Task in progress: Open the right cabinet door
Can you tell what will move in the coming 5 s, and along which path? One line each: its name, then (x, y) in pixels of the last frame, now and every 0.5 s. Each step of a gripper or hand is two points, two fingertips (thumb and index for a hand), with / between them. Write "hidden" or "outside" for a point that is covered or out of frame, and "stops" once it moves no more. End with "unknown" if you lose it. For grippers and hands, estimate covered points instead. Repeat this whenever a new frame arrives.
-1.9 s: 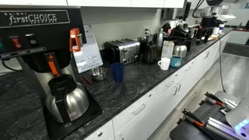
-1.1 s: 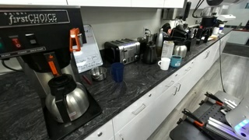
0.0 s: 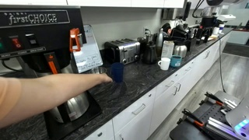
small steel bowl: (98, 74) (98, 73) (97, 73) (104, 76) (126, 73) (143, 71) stops
human hand: (112, 81)/(107, 76) (104, 75)/(106, 73) (99, 75)/(104, 74) (110, 76)/(113, 75) (137, 67)/(137, 65) (159, 61)/(156, 57) outside outside outside outside outside

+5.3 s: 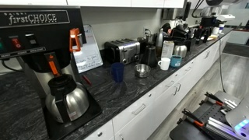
black robot gripper: (197, 44)/(205, 42) (185, 39)/(193, 38) (181, 37)/(189, 36) (172, 32)/(180, 31) (163, 27)/(170, 26) (155, 23)/(162, 21) outside outside outside outside outside

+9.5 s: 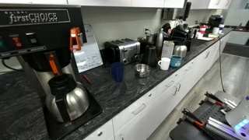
white cabinet door: (100, 3) (100, 3) (100, 3) (102, 3) (107, 2) (112, 2) (118, 2) (124, 2) (130, 2) (136, 2) (141, 2)

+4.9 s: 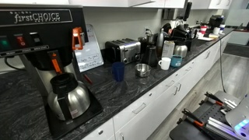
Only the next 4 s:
white cabinet door: (140, 2) (144, 2) (147, 2) (150, 2) (150, 2) (151, 2) (154, 2) (157, 3) (160, 3)

